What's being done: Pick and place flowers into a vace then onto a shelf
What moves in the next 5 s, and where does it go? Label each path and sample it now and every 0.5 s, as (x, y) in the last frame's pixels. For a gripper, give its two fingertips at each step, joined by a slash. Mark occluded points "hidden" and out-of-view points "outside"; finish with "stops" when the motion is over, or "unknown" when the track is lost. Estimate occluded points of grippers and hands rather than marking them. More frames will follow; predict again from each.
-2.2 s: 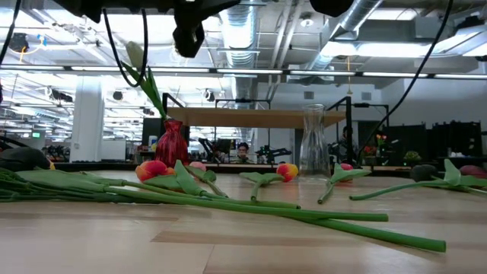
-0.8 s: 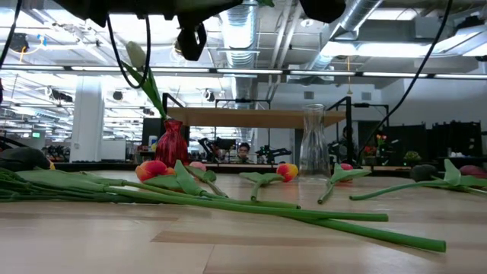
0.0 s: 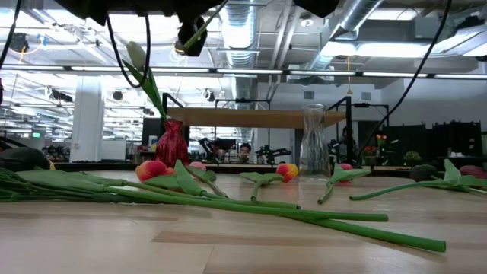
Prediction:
white tulip with blue tip: (225, 2) (203, 3) (182, 3) (166, 5) (176, 15) (184, 25) (188, 38) (191, 45) stops
robot's left gripper: outside outside outside outside outside (191, 22)/(191, 22) (190, 41)/(190, 41) (191, 50)/(191, 50) (191, 48)/(191, 48) (189, 44)/(189, 44) (189, 50)/(189, 50)
robot's right gripper: outside outside outside (296, 20)/(304, 14) (321, 45)/(331, 41) (314, 59)/(326, 56) (314, 60)/(325, 57) stops

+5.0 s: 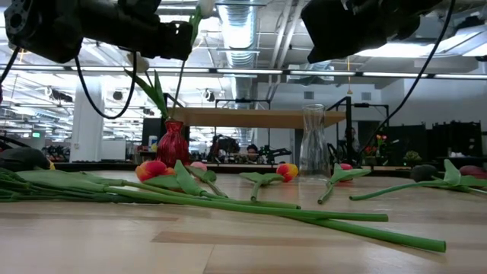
white tulip with blue tip: (190, 44) (180, 104) (177, 168) stops
robot's left gripper: (189, 50)/(189, 50) (178, 49)/(187, 50) (177, 44)/(187, 45) (151, 23)/(159, 24) outside outside outside outside (114, 69)/(110, 59) (123, 120)/(124, 114) (120, 163)/(120, 165)
robot's right gripper: (311, 60)/(322, 57) (311, 60)/(322, 57) (310, 60)/(321, 58) (310, 69)/(320, 66) (311, 77)/(320, 72) (310, 77)/(318, 72) (308, 81)/(315, 75) (303, 83)/(310, 77) (302, 84)/(308, 78) (299, 86)/(306, 80) (298, 86)/(305, 80)

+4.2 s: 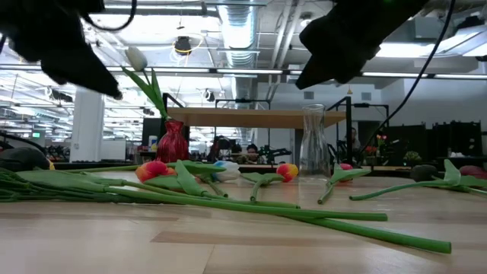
white tulip with blue tip: (177, 168) (177, 168) (177, 168) (177, 168) (180, 150) (192, 75) (181, 8) (172, 4) (159, 2) (151, 2) (151, 2)
robot's left gripper: (122, 93)/(120, 85) (123, 130)/(123, 126) (119, 168)/(120, 171) (116, 174)/(116, 175) (129, 158)/(129, 158) (143, 93)/(143, 93) (146, 37)/(146, 37) (145, 30)/(145, 30) (140, 24)/(140, 24) (137, 19)/(137, 19) (137, 19)/(137, 19)
robot's right gripper: (299, 86)/(306, 80) (298, 86)/(305, 80) (298, 86)/(305, 80) (297, 86)/(304, 80) (292, 85)/(300, 79) (273, 71)/(283, 68) outside outside outside outside outside

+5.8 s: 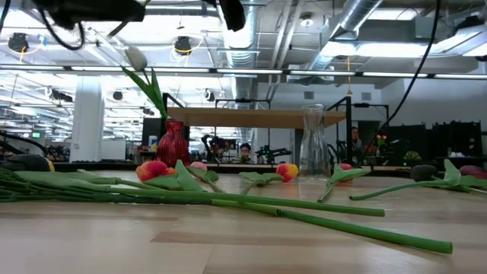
white tulip with blue tip: (148, 2) (148, 2) (185, 23) (193, 36) (197, 50) (194, 65) (191, 81) (185, 91) stops
robot's left gripper: (143, 15)/(144, 11) outside (119, 5)/outside (119, 5)/outside (119, 5)/outside (120, 8)/outside (120, 8)/outside (120, 8)/outside (120, 8)/outside outside outside
robot's right gripper: outside outside (186, 16)/(186, 16) (197, 36)/(197, 36) (197, 45)/(197, 45) (193, 66)/(193, 66) (190, 70)/(195, 72) (181, 74)/(191, 79) (184, 79)/(197, 86) (200, 72)/(212, 80) (239, 56)/(253, 64)

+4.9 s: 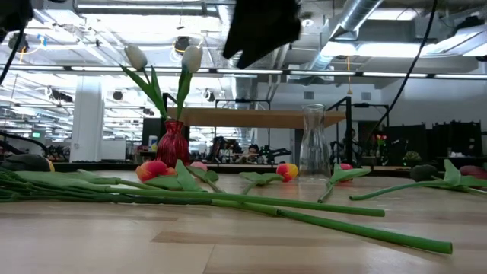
pink-red tulip: (339, 180) (339, 180) (339, 180) (339, 180) (339, 180) (339, 180) (339, 180) (339, 180) (339, 180) (343, 180) (353, 179)
robot's right gripper: (228, 56)/(240, 66) (279, 31)/(296, 38) (348, 31)/(365, 31) (380, 80)/(398, 95) (323, 90)/(345, 102) (311, 130)/(338, 141) (328, 153)/(357, 158) (320, 164)/(349, 169) (328, 194)/(357, 194) (338, 194)/(355, 193) (352, 194)/(353, 194)

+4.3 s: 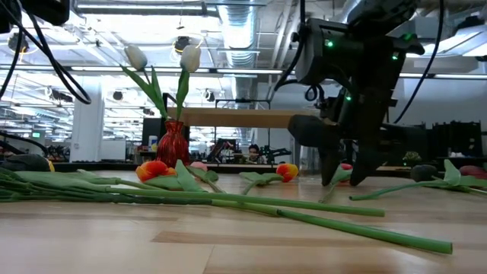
pink-red tulip: (339, 180) (349, 179) (360, 179) (370, 173) (380, 146) (367, 90) (334, 38) (298, 2) (306, 2) (312, 2) (307, 2)
clear glass vase: (314, 144) (308, 144) (301, 143) (296, 143) stops
orange-yellow tulip: (267, 178) (264, 178) (260, 178) stops
robot's right gripper: (331, 193)/(356, 193) (348, 194)/(354, 194) (352, 195)/(354, 195) (356, 193)/(357, 192) (378, 160)/(379, 160) (338, 92)/(338, 92) outside outside outside stops

